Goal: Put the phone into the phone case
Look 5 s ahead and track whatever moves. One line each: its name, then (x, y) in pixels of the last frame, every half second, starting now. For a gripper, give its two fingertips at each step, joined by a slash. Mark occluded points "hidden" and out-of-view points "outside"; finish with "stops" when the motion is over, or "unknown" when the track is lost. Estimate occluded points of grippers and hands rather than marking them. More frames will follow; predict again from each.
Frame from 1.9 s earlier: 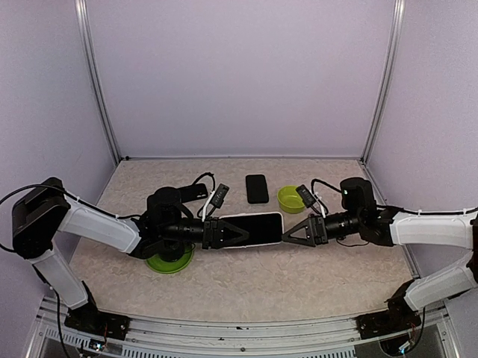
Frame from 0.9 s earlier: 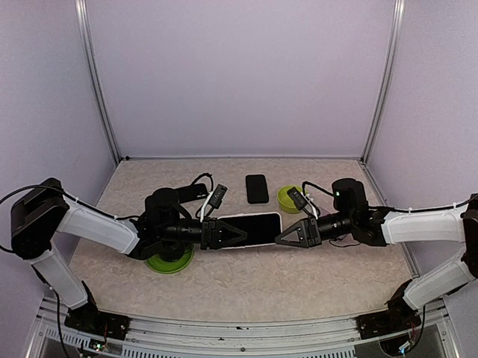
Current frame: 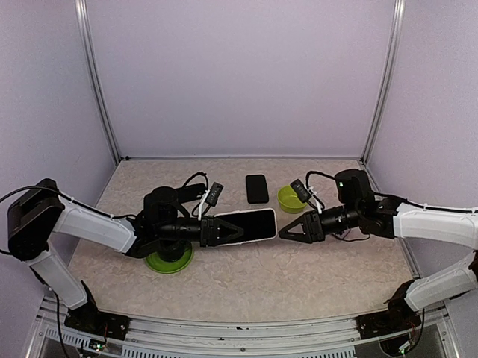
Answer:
black-screen phone in white case: (245, 227) (245, 230) (246, 233) (250, 237) (253, 240) (254, 241) (255, 242) (256, 242) (257, 242) (261, 241) (271, 238)
robot's left gripper: (242, 231)/(242, 232) (240, 235)/(241, 235) (243, 237)/(244, 237) (244, 242)/(245, 242) (246, 245)/(247, 246) (246, 246)/(247, 247) (246, 246)/(248, 247) (247, 247)/(248, 247) (246, 246)/(247, 246) (235, 227)/(241, 228) (210, 203)/(227, 203)
robot's right gripper: (280, 235)/(282, 233) (284, 237)/(292, 228) (279, 243)/(290, 222) (269, 251)/(280, 218) (256, 257)/(263, 220) (250, 265)/(256, 228) (246, 260)/(254, 223) (243, 259)/(249, 229) (243, 257)/(249, 229) (251, 255)/(258, 227) (260, 249)/(271, 222)

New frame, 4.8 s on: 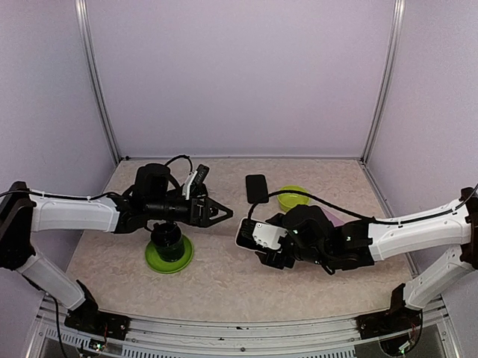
black-screen phone in white case: (267, 239) (275, 237) (280, 238) (282, 239) (282, 238) (282, 238) (283, 237) (288, 231) (298, 220) (311, 208) (318, 203)
black phone case with camera holes: (187, 194) hidden (187, 194) (187, 194) (187, 194) (187, 196) (188, 201) (194, 202) (212, 213) (240, 236) (267, 261)
robot's left gripper: (217, 212)/(231, 213) (188, 180)/(212, 177) (184, 184)/(208, 185) (188, 192)/(207, 196) (190, 195)/(204, 199) (193, 197)/(201, 199) (200, 198)/(200, 198) (206, 197)/(206, 197) (227, 203)/(227, 203) (256, 227)/(256, 227) (278, 248)/(284, 247)
robot's right gripper: (257, 251)/(267, 223) (267, 249)/(279, 222) (270, 249)/(284, 223) (272, 251)/(285, 225) (272, 251)/(285, 225) (273, 250)/(286, 224) (274, 250)/(287, 224) (277, 242)/(293, 217) (289, 230)/(308, 207) (301, 217)/(322, 199) (306, 210)/(329, 193)

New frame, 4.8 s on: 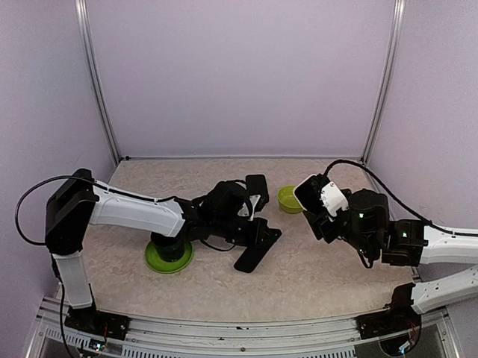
black-screen phone in white case: (318, 203) (318, 203) (312, 204) (302, 207) (289, 207) (285, 208) (280, 213) (274, 220) (271, 232) (267, 238) (264, 241)
black phone case with camera holes: (258, 250) (279, 275) stops
robot's left gripper: (274, 239)/(275, 239) (278, 243)/(288, 243) (252, 191)/(276, 193) (248, 195)/(267, 194) (258, 203)/(275, 201) (267, 204)/(273, 203) (269, 205)/(271, 204) (258, 208)/(260, 208) (258, 215)/(259, 216) (254, 220)/(254, 221) (253, 224)/(254, 226)
robot's right gripper: (306, 211)/(329, 194) (306, 210)/(329, 193) (300, 211)/(323, 194) (287, 217)/(308, 202) (274, 217)/(296, 203) (271, 220)/(292, 206) (269, 221)/(291, 207) (276, 208)/(301, 189) (279, 220)/(291, 203) (272, 237)/(275, 228) (268, 238)/(269, 237)

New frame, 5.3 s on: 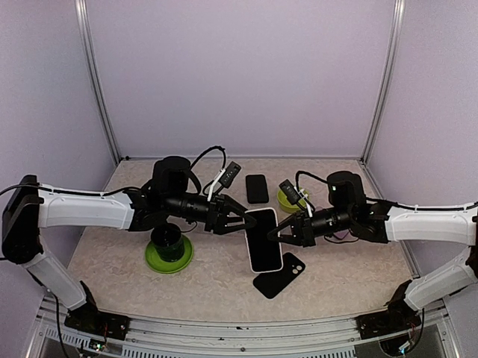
black-screen phone in white case: (264, 240) (270, 222) (270, 221) (267, 213) (249, 189) (227, 173) (221, 178) (224, 185) stops
robot's left gripper: (252, 217)/(255, 223) (252, 220)/(255, 228) (263, 222)/(265, 223) (264, 218)/(265, 218) (243, 183)/(245, 183) (221, 174)/(222, 173) (216, 178)/(217, 177) (219, 188)/(220, 187) (221, 186)/(222, 185) stops
robot's right gripper: (269, 235)/(269, 234) (276, 216)/(277, 215) (277, 217)/(277, 216) (276, 216)/(280, 211) (285, 208)/(297, 201) (290, 213)/(303, 205) (291, 215)/(305, 207) (291, 219)/(305, 212) (290, 221)/(304, 215) stops

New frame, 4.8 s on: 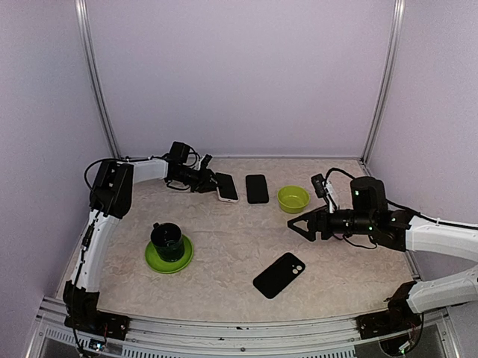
robot's left gripper: (219, 188)/(223, 185) (220, 184)/(224, 181) (221, 183)/(226, 179) (221, 185)/(227, 180) (214, 186)/(223, 180) (216, 184)/(225, 178) (214, 185)/(224, 180) (201, 175)/(216, 165) (199, 159)/(222, 156) (186, 174)/(213, 176) (181, 189)/(206, 192)
robot's right gripper: (289, 223)/(303, 217) (287, 225)/(301, 219) (287, 225)/(301, 219) (287, 225)/(301, 219) (289, 225)/(305, 219) (291, 225)/(307, 219) (292, 225)/(308, 219) (298, 222)/(320, 213) (309, 223)/(334, 209) (316, 218)/(337, 205) (318, 225)/(337, 211)

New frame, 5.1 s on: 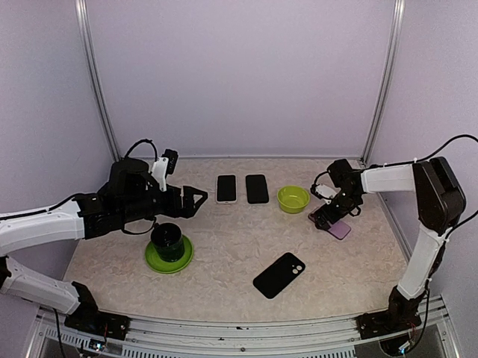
purple phone: (330, 224) (330, 224) (329, 225) (328, 226) (319, 235) (310, 235) (292, 244) (286, 248) stops
robot's left gripper: (181, 191)/(206, 195) (181, 195)/(206, 198) (178, 190)/(203, 193) (180, 187)/(204, 188) (199, 196)/(219, 197) (226, 211)/(244, 212) (259, 217)/(275, 217) (256, 229)/(274, 228) (233, 217)/(255, 217) (207, 198)/(231, 199) (200, 202)/(225, 203)
robot's right gripper: (317, 226)/(336, 212) (315, 225)/(332, 214) (316, 223)/(330, 214) (314, 225)/(326, 216) (304, 233)/(317, 223) (295, 236)/(307, 222) (290, 230)/(301, 216) (284, 237)/(298, 219) (273, 243)/(290, 223) (268, 247)/(284, 227) (272, 254)/(287, 235)

